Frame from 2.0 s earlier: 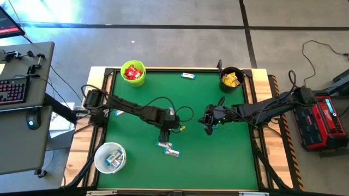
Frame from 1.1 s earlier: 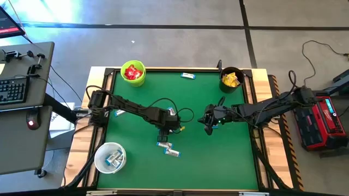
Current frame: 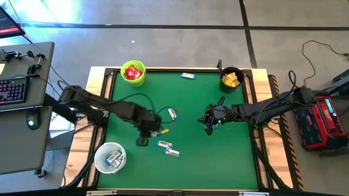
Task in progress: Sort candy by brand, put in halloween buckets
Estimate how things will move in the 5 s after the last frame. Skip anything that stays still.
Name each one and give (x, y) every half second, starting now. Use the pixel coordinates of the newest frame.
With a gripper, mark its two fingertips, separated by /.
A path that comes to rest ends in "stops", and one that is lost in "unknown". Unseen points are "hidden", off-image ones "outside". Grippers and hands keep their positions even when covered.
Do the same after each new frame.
white and blue candy bar: (153, 133) (128, 150) (116, 159) (116, 158) hidden hidden hidden hidden (116, 154) stops
robot's left gripper: (152, 131)/(151, 135) (124, 149)/(124, 153) (112, 156)/(112, 160) (113, 153)/(113, 157) (109, 154)/(109, 161) (119, 150)/(117, 158) (156, 147)/(155, 154) (169, 149)/(168, 156) (168, 148)/(167, 154) (168, 149)/(166, 155) (166, 151)/(165, 153)

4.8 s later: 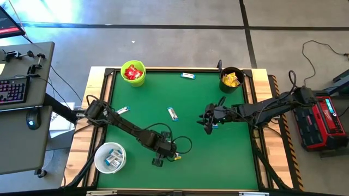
robot's left gripper: (166, 151)/(165, 154) (165, 150)/(164, 152) (164, 152)/(163, 153) (161, 151)/(162, 157) (162, 151)/(163, 156) (161, 147)/(162, 153) (164, 147)/(165, 153) (162, 149)/(163, 154) (162, 152)/(162, 152) (163, 151)/(163, 151) (159, 157)/(159, 157)
robot's right gripper: (197, 121)/(199, 117) (197, 121)/(199, 117) (197, 122)/(199, 117) (197, 122)/(199, 118) (197, 123)/(199, 119) (197, 126)/(199, 122) (197, 127)/(199, 122) (198, 126)/(200, 122) (198, 126)/(200, 122) (199, 131)/(199, 129) (192, 139)/(192, 139)

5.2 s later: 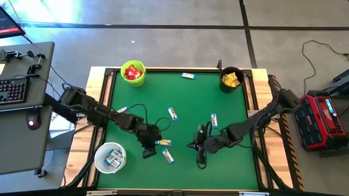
white and blue candy bar: (168, 156) (168, 156) (168, 156) (169, 156) (170, 154) (171, 153) (171, 153) (171, 152) (171, 152) (171, 152) (168, 148)
robot's left gripper: (156, 154)/(156, 154) (154, 153)/(154, 155) (159, 154)/(160, 157) (163, 148)/(164, 150) (164, 150)/(165, 152) (168, 145)/(170, 148) (170, 147)/(171, 150) (171, 149)/(171, 151) (171, 152)/(171, 155) (172, 152)/(172, 152) (168, 143)/(168, 143)
robot's right gripper: (187, 145)/(187, 145) (174, 160)/(174, 160) (174, 165)/(174, 165) (173, 164)/(173, 164) (172, 162)/(172, 162) (172, 160)/(172, 160) (172, 160)/(172, 160) (172, 160)/(172, 160) (172, 160)/(172, 160) (170, 164)/(170, 162) (168, 161)/(168, 161)

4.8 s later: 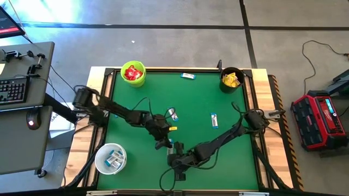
white and blue candy bar: (170, 151) (165, 143) (135, 153) (118, 157) (113, 160) (114, 161) stops
robot's left gripper: (172, 148)/(172, 148) (162, 139)/(162, 139) (138, 151)/(138, 151) (114, 153)/(114, 154) (113, 149)/(113, 149) (111, 153)/(112, 154) (110, 154)/(111, 159) (115, 143)/(115, 149) (125, 136)/(126, 141) (134, 122)/(137, 126) (137, 111)/(140, 115)
robot's right gripper: (170, 163)/(170, 163) (164, 154)/(164, 154) (161, 147)/(161, 147) (161, 142)/(161, 142) (161, 135)/(161, 135) (163, 132)/(163, 132) (162, 130)/(162, 130) (187, 122)/(187, 122) (197, 116)/(197, 116) (215, 119)/(216, 119) (209, 113)/(216, 112)

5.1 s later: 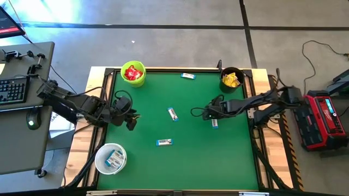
white and blue candy bar: (214, 120) (219, 125) (221, 127) (221, 127) (221, 127) hidden hidden (196, 128) (187, 129) (184, 129) (184, 129)
robot's left gripper: (137, 111)/(140, 115) (137, 111)/(140, 115) (137, 111)/(140, 115) (137, 112)/(140, 116) (137, 112)/(140, 116) (137, 112)/(140, 116) (137, 112)/(140, 116) (138, 114)/(141, 118) (163, 120)/(164, 127) (167, 122)/(168, 129) (163, 130)/(164, 137)
robot's right gripper: (208, 114)/(216, 113) (211, 115)/(213, 115) (207, 118)/(208, 118) (215, 130)/(216, 122) (214, 131)/(214, 123) (214, 128)/(214, 128) (209, 128)/(209, 128) (198, 129)/(198, 129) (187, 123)/(187, 123) (189, 127)/(190, 126) (185, 123)/(186, 119)

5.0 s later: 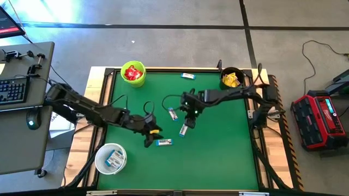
white and blue candy bar: (184, 129) (184, 130) (184, 132) (183, 135) (183, 135) (183, 135) (183, 135) (180, 133) (176, 133) stops
robot's left gripper: (163, 130)/(164, 137) (160, 133)/(161, 140) (159, 134)/(160, 140) (159, 132)/(160, 138) (161, 130)/(164, 134) (169, 131)/(172, 133) (172, 133)/(177, 134) stops
robot's right gripper: (185, 123)/(186, 119) (186, 125)/(186, 122) (185, 127)/(185, 126) (183, 126)/(183, 126) (184, 127)/(184, 127) (187, 134)/(187, 134) (187, 136)/(187, 136) (183, 134)/(183, 134) (179, 133)/(179, 133) stops

